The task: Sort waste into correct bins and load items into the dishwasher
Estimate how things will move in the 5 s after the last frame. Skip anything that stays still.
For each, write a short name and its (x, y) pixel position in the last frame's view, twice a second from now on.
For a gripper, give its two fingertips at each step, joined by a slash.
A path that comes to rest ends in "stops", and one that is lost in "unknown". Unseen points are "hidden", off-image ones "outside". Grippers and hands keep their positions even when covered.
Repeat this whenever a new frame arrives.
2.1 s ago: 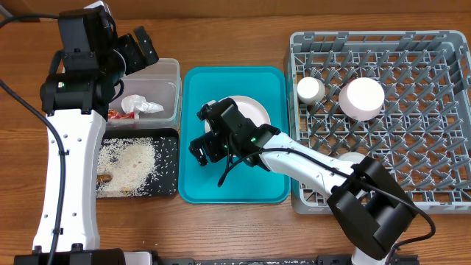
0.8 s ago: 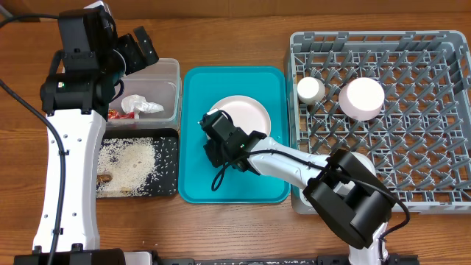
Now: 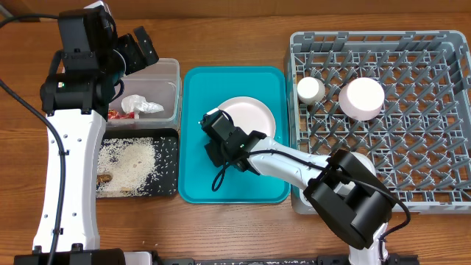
pale pink plate: (244, 125) (246, 126) (249, 127) (264, 127) (279, 127) (304, 126) (316, 124) (308, 123) (308, 128) (308, 132) (305, 136)
robot's right gripper: (217, 145)/(219, 144) (218, 149)/(224, 146) (222, 147)/(223, 147) (210, 150)/(211, 150) (251, 133)/(251, 133) (302, 111)/(302, 112) (309, 118)/(309, 118) (305, 110)/(305, 110) (307, 112)/(307, 112) (309, 114)/(310, 115) (309, 113)/(313, 116)

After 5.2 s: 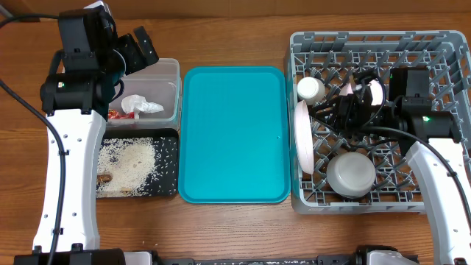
pale pink plate: (303, 138) (303, 138) (303, 138) (310, 136) (318, 134) (330, 138) (326, 138) (317, 137) (303, 138) stops
robot's right gripper: (310, 113)/(315, 116) (310, 111)/(321, 118) (298, 130)/(312, 134) (298, 133)/(300, 133) (307, 128)/(309, 129) (328, 121)/(347, 126) (335, 121)/(340, 123) (320, 122)/(325, 123) (315, 123)/(325, 124) (307, 124)/(319, 124) (298, 125)/(306, 124)

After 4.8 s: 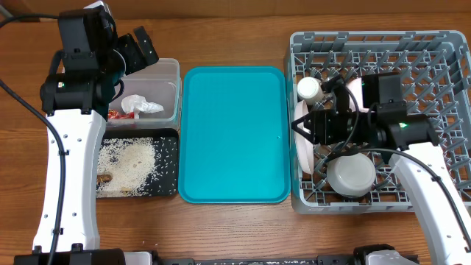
pale pink plate: (303, 138) (306, 137) (317, 137) (324, 137) (324, 138) (316, 138) (309, 138) (303, 138) stops
robot's right gripper: (293, 126)/(304, 124) (301, 125)/(305, 125) (309, 123)/(314, 122) (318, 123)/(340, 122) (323, 99)/(352, 97) (323, 79)/(363, 76) (323, 79)/(363, 76) (323, 79)/(363, 76) (350, 89)/(399, 80) (388, 155)/(449, 140) (369, 163)/(423, 148)

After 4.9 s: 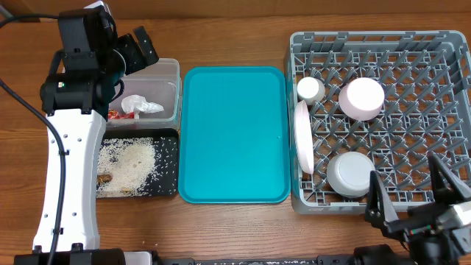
robot's left gripper: (112, 56)/(150, 40) (112, 56)/(150, 40) (112, 56)/(150, 40) (112, 56)/(150, 40) (112, 56)/(150, 40) (112, 56)/(150, 40) (112, 56)/(150, 40) (112, 56)/(150, 40) (112, 56)/(150, 40) (114, 56)/(152, 40) (127, 91)/(167, 79)
robot's right gripper: (374, 169)/(430, 154) (350, 150)/(398, 137) (334, 150)/(375, 138) (325, 154)/(362, 144) (330, 152)/(368, 146) (331, 153)/(372, 145) (334, 151)/(374, 146) stops

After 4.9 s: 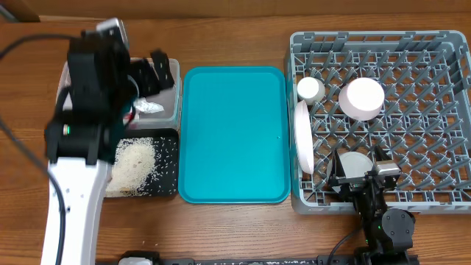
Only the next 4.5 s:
robot's left gripper: (125, 75)/(165, 63) (132, 149)/(170, 138) (133, 151)/(168, 142) (132, 150)/(166, 144) (132, 157)/(169, 153) (128, 155)/(169, 156) stops

